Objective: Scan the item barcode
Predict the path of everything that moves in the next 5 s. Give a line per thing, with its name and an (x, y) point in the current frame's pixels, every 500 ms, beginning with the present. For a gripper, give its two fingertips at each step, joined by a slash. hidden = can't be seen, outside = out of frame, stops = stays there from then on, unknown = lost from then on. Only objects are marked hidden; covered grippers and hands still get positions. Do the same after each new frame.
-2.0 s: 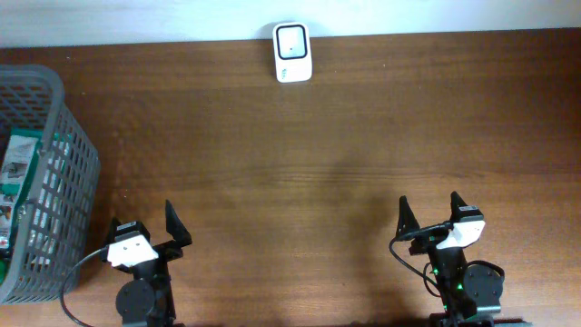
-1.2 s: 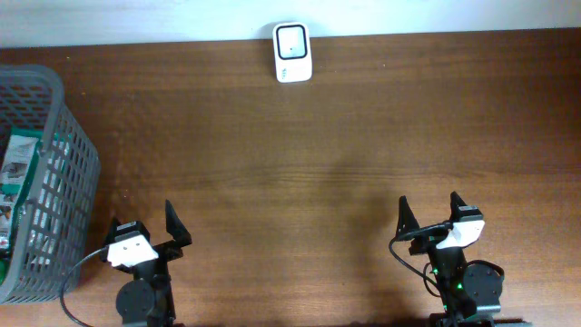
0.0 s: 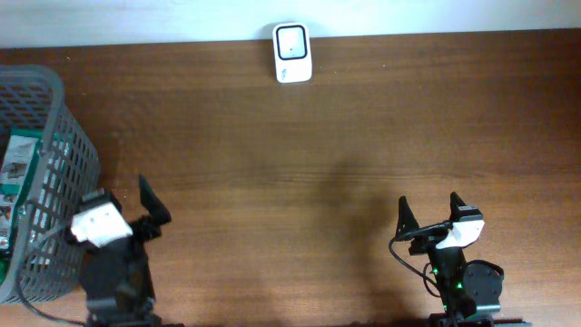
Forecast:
large green flat package: (15, 189) hidden (15, 189) (15, 189) (15, 189) (15, 189) (15, 189) (15, 189) hidden (177, 118) (293, 157)
robot's left gripper: (87, 199)/(141, 178) (72, 79)/(139, 81) outside outside (11, 191)/(48, 171) (30, 188)/(56, 176) (29, 177)/(46, 170) (35, 170)/(35, 170) outside (243, 94)/(243, 94) (321, 160)/(325, 165)

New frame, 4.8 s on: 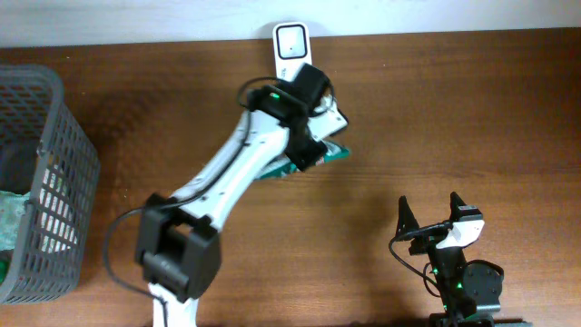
large green flat package: (292, 151) (295, 166) (296, 172) stops
white tube with gold cap: (54, 204) (54, 204) (54, 204) (54, 204) (50, 203) (36, 191) (46, 147) (220, 143) (252, 165) (260, 169) (260, 169)
robot's left gripper: (308, 152)/(308, 152) (284, 63)/(323, 96) outside (13, 196)/(50, 163) (47, 221)/(71, 203) (39, 196)/(42, 195) (23, 106)/(25, 106) (225, 145)/(225, 145) (247, 164)/(267, 165) (32, 91)/(77, 69) outside

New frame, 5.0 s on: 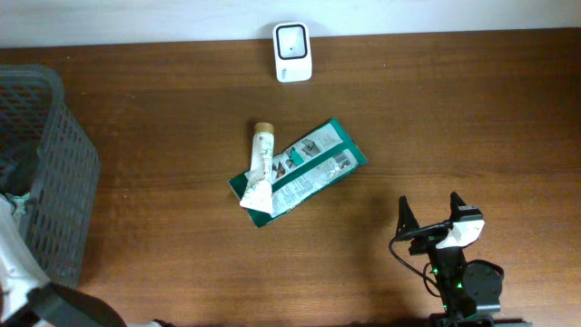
small mint packet: (9, 220) (9, 220) hidden (4, 64) (133, 115) (226, 161) (231, 169) stops
robot's left gripper: outside outside/(27, 184) (20, 209)/(20, 209) outside (209, 96)/(209, 96) (236, 156)/(236, 156) (208, 132)/(247, 113) outside/(7, 97) outside outside/(6, 204) outside

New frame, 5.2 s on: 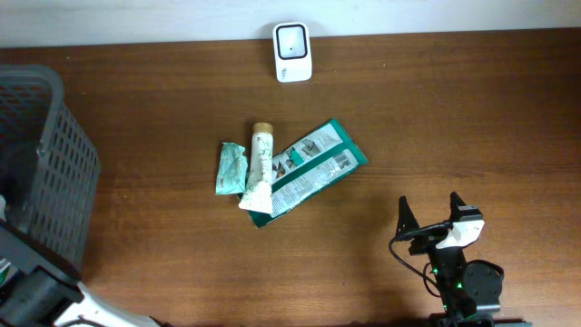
small orange pack: hidden (60, 44) (258, 109) (358, 166) (372, 187) stops
robot's left gripper: outside (50, 57)/(50, 57) (291, 123)/(291, 123) (376, 167)/(381, 168) (311, 130)/(345, 136) (17, 96)/(67, 65) outside outside outside/(6, 256) outside/(8, 247) outside/(9, 202)

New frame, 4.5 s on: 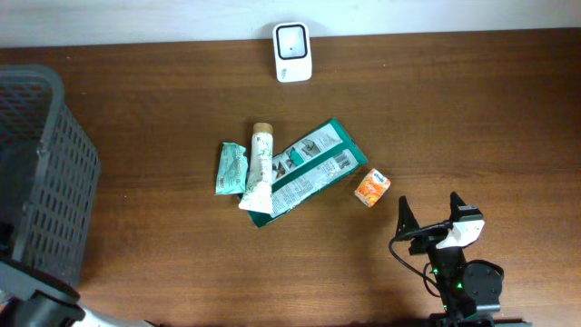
large green flat package: (298, 173) (298, 173) (298, 173) (298, 173) (298, 173) (300, 177) (307, 193) stops
small orange pack: (372, 187) (372, 187) (372, 187) (372, 187) (372, 187) (375, 195) (384, 228) stops
jar with green lid: hidden hidden (148, 59) (259, 94) (285, 133) (291, 137) (306, 148) stops
robot's left gripper: outside/(8, 247) outside/(9, 202) outside/(10, 62) (253, 84)/(283, 84) (278, 117)/(303, 119) (273, 123)/(297, 127) (293, 146)/(327, 153) (224, 70)/(274, 73) (138, 65)/(187, 68) stops
robot's right gripper: (405, 198)/(449, 194) (405, 198)/(449, 194) (405, 198)/(449, 194) (405, 198)/(449, 194) (405, 198)/(449, 194) (405, 198)/(449, 194) (405, 198)/(449, 194) (405, 198)/(449, 194) (407, 189)/(454, 184) (381, 143)/(421, 139) (303, 119)/(345, 121)

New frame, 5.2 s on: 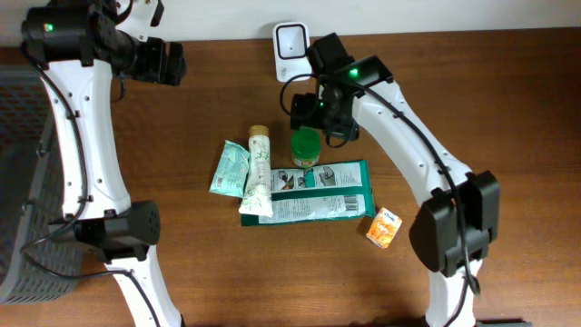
jar with green lid: (306, 148) (306, 148) (310, 148) (317, 144) (319, 144) (319, 144) (320, 145) (320, 145) (320, 145) (322, 142) (327, 136)
robot's right gripper: (293, 125)/(333, 131) (289, 150)/(319, 130) (294, 144)/(318, 136) (306, 128)/(333, 134) (301, 127)/(336, 148) (310, 122)/(337, 148) (309, 129)/(336, 135) (306, 128)/(342, 145) (307, 138)/(334, 157) (307, 141)/(331, 152) (311, 143)/(341, 137)

